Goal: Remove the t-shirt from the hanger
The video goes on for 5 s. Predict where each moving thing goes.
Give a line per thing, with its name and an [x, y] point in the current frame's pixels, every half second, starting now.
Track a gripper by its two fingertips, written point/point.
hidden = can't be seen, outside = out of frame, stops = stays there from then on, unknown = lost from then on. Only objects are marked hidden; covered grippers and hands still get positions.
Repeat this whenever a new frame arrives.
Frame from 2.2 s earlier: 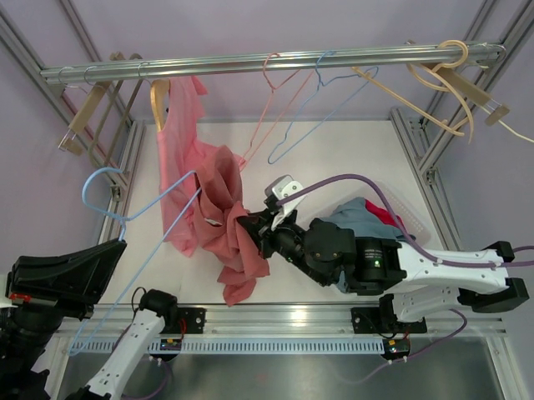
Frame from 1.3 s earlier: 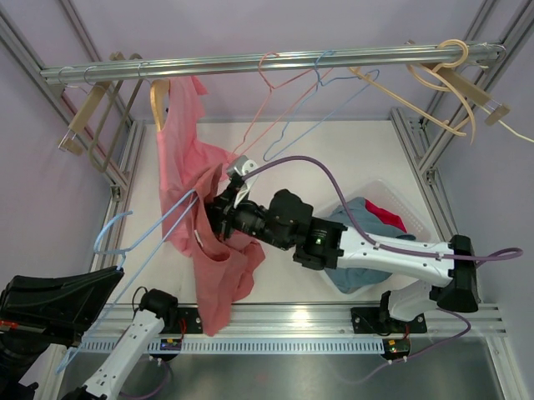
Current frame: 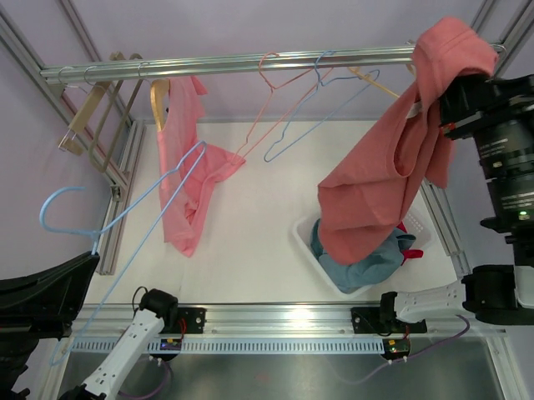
dusty red t-shirt: [397, 148] [354, 211] [352, 226] [351, 227] [350, 233] stops
blue wire hanger: [121, 233] [136, 221] [145, 200] [152, 190] [159, 183] [174, 167] [193, 144] [209, 125] [212, 128] [209, 123] [208, 116]
robot's left gripper: [93, 252]/[93, 252] [112, 235]/[112, 236] [128, 205]/[128, 205] [144, 187]/[144, 187] [151, 182]/[151, 183] [176, 158]/[176, 158] [203, 126]/[203, 126] [212, 108]/[212, 108] [218, 113]/[219, 113] [213, 109]/[213, 109] [217, 104]/[218, 104]
robot's right gripper: [439, 61]/[439, 61] [355, 190]/[355, 190] [368, 230]/[371, 232] [391, 219]/[393, 220] [339, 234]/[339, 234] [332, 241]/[341, 244] [343, 227]/[362, 231] [336, 233]/[356, 235] [335, 234]/[354, 236] [331, 233]/[350, 235] [329, 233]/[348, 234]

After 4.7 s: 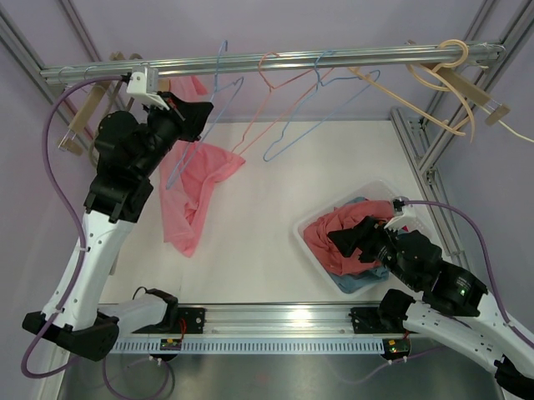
blue wire hanger: [207, 117] [209, 116] [218, 127] [221, 121] stops
light pink t-shirt: [189, 168] [189, 168] [189, 168] [189, 168] [190, 168] [190, 168] [191, 168] [191, 167] [190, 166] [192, 180] [189, 196]
wooden hanger with metal hook: [167, 108] [167, 108] [167, 108] [167, 108] [167, 108] [167, 108] [166, 108] [163, 108] [162, 113] [160, 148] [152, 167]
robot's left gripper: [210, 103]/[210, 103] [213, 102]/[213, 102] [212, 112]/[215, 112] [182, 114]/[203, 111] [147, 118]/[169, 112] [151, 115]/[169, 111] [157, 110]/[160, 109] [157, 104]/[160, 104] [154, 112]/[158, 112] [154, 154]/[157, 153] [139, 185]/[142, 185]
robot's right gripper: [329, 233]/[348, 234] [328, 234]/[346, 235] [325, 232]/[343, 234] [321, 232]/[339, 232] [317, 235]/[334, 234] [313, 238]/[330, 236] [308, 239]/[325, 236] [306, 239]/[322, 236] [300, 239]/[317, 236] [245, 278]/[263, 263] [159, 303]/[182, 275]

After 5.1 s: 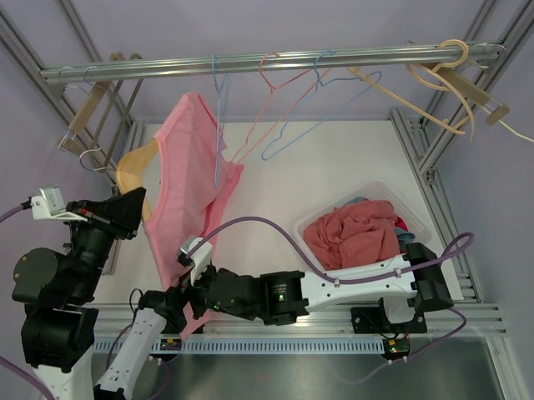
light pink t-shirt: [189, 199] [183, 196] [180, 184] [164, 196] [139, 210] [188, 193] [222, 253] [264, 249] [266, 255] [271, 253] [288, 234]
wooden hanger with metal hook: [150, 171] [142, 166] [143, 148] [117, 162] [73, 192] [91, 204] [111, 264] [149, 265] [162, 259] [159, 259] [153, 258]
robot's left gripper: [139, 187]/[142, 186] [127, 184]/[130, 183] [122, 144]/[125, 143] [81, 182]/[85, 183] [30, 203]/[33, 205] [59, 179]/[61, 181] [64, 272]/[65, 278] [122, 250]/[124, 254] [147, 240]/[148, 243] [146, 244]/[147, 247] [129, 248]/[131, 251]
robot's right gripper: [157, 308]/[180, 279] [165, 310]/[167, 307] [179, 341]/[179, 341] [198, 364]/[198, 364] [209, 366]/[209, 366] [241, 349]/[241, 349] [269, 294]/[269, 294] [304, 224]/[304, 224] [263, 232]/[285, 210] [256, 217]/[261, 211] [293, 190]/[293, 190]

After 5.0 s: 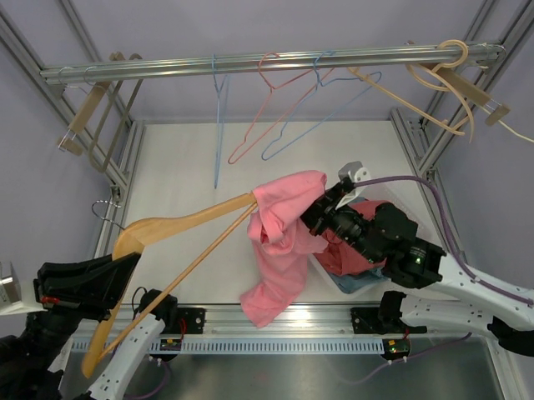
light pink t-shirt: [285, 239] [354, 140] [387, 147] [367, 213] [354, 232] [354, 237] [347, 257] stops
wooden hanger with metal hook: [154, 258] [134, 252] [132, 250] [137, 244] [140, 232] [147, 226] [155, 205] [164, 186] [165, 182] [163, 186] [164, 190]
robot's left gripper: [134, 247]/[136, 250] [112, 243]/[115, 245] [111, 241]/[114, 243] [118, 234]/[121, 235] [126, 214]/[130, 215] [137, 206]/[141, 206] [149, 181]/[152, 181] [163, 156]/[167, 156] [160, 158]/[164, 158] [159, 160]/[162, 159] [159, 166]/[162, 166]
robot's right gripper: [290, 195]/[290, 195] [382, 90]/[382, 90] [407, 92]/[407, 92] [381, 197]/[381, 197] [353, 242]/[356, 244] [361, 233]/[380, 241] [344, 224]/[344, 224] [346, 249]/[349, 249] [319, 257]/[347, 251] [328, 269]/[340, 265] [337, 254]/[337, 254]

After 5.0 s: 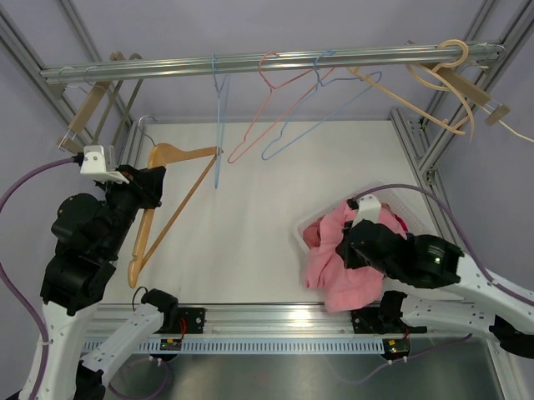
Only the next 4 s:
light pink t-shirt: [350, 254] [368, 232] [358, 242] stops
wooden hanger with metal hook: [164, 191] [163, 192] [165, 192] [170, 181] [170, 162] [170, 132] [173, 127] [177, 129] [184, 125]
robot's left gripper: [159, 166]/[163, 166] [159, 168]/[163, 167] [163, 168]/[166, 168] [168, 159]/[172, 159] [165, 140]/[169, 139] [158, 102]/[162, 101] [163, 102]/[167, 102] [167, 110]/[171, 109] [156, 124]/[186, 119]
robot's right gripper: [339, 248]/[339, 248] [400, 194]/[400, 194] [363, 235]/[363, 235] [344, 234]/[369, 238] [345, 233]/[373, 233] [340, 235]/[368, 234] [341, 235]/[368, 234] [337, 234]/[364, 231] [332, 230]/[358, 226]

